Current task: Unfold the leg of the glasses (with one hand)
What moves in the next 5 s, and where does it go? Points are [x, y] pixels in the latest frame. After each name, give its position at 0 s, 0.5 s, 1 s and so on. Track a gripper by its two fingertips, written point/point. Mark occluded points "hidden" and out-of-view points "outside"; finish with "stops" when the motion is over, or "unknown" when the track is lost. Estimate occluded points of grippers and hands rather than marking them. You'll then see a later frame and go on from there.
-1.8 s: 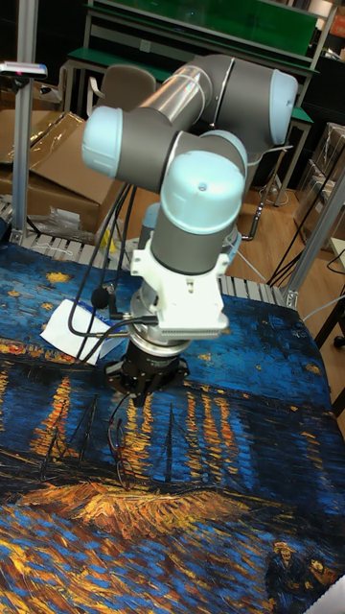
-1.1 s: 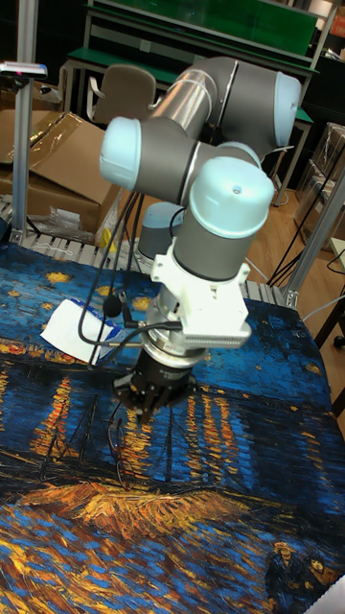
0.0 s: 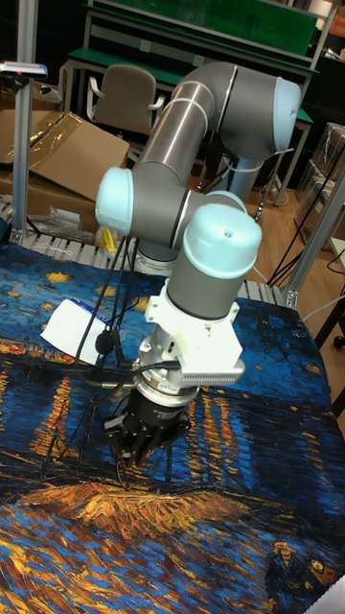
thin dark red-framed glasses: [121, 445] [121, 445] [121, 445] [121, 445] [121, 445] [121, 445] [120, 445] [120, 445] [119, 441] [119, 437] [118, 433]
black two-finger gripper: [127, 464]/[139, 467] [122, 466]/[137, 468] [117, 467]/[135, 470] [115, 466]/[133, 469] [114, 464]/[129, 467] [114, 462]/[126, 464] [116, 462]/[125, 463] [118, 461]/[123, 462] [118, 456]/[123, 458] [118, 452]/[122, 454] [118, 448]/[122, 449]

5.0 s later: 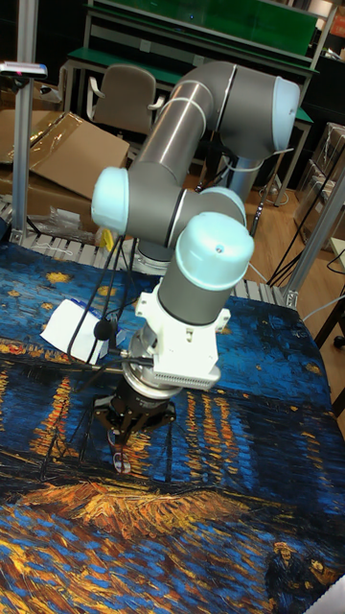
thin dark red-framed glasses: [118, 433] [118, 420] [118, 407] [115, 389] [114, 379] [114, 376] [116, 375] [117, 375] [114, 375] [112, 378] [111, 381]
black two-finger gripper: [118, 448]/[122, 449] [119, 426]/[124, 428] [121, 405]/[126, 407] [121, 382]/[126, 384] [121, 370]/[126, 373] [122, 368]/[126, 370] [124, 366]/[129, 369] [125, 366]/[129, 368] [121, 366]/[125, 368] [118, 368]/[123, 370] [117, 372]/[121, 374]

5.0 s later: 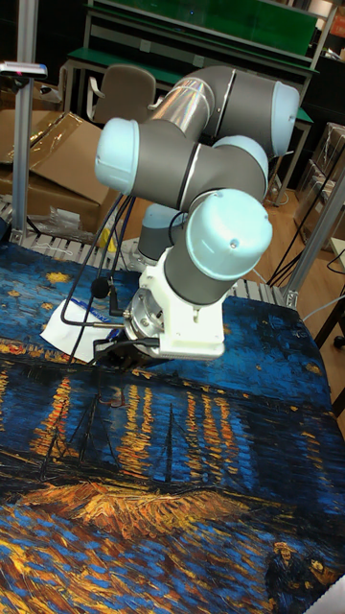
thin dark red-framed glasses: [111, 381] [112, 390] [115, 399] [118, 410] [121, 420] [122, 425] stops
black two-finger gripper: [117, 372]/[121, 374] [118, 381]/[123, 383] [122, 390]/[128, 391] [129, 397]/[140, 398] [135, 405]/[152, 404] [144, 411]/[160, 410] [157, 418]/[169, 418] [171, 426]/[179, 427] [179, 430]/[184, 431] [175, 428]/[180, 429] [173, 427]/[178, 428]

